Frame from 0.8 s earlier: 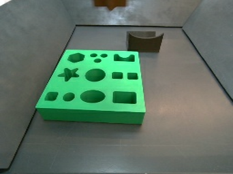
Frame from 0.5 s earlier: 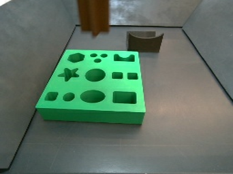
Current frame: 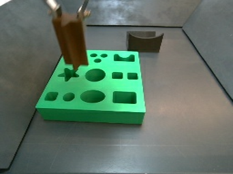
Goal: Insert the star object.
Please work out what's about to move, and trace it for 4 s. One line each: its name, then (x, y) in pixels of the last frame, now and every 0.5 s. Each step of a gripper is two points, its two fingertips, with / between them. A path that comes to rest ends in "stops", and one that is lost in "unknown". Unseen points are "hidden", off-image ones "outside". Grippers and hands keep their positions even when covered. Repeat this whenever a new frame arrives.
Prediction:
brown star-shaped peg: (71, 41) (64, 56) (63, 57) (63, 56) (64, 59) (61, 66) (61, 71) (61, 75) (59, 78)
green shape-sorting board: (94, 85) (94, 85) (94, 85) (94, 85) (93, 83) (92, 85) (92, 88) (92, 90) (90, 92)
robot gripper: (60, 24)/(80, 25) (54, 41)/(72, 42) (52, 43)/(71, 44) (53, 42)/(71, 43) (55, 45)/(72, 46) (50, 53)/(68, 53) (51, 58)/(68, 58) (52, 62)/(69, 63) (50, 65)/(67, 66)

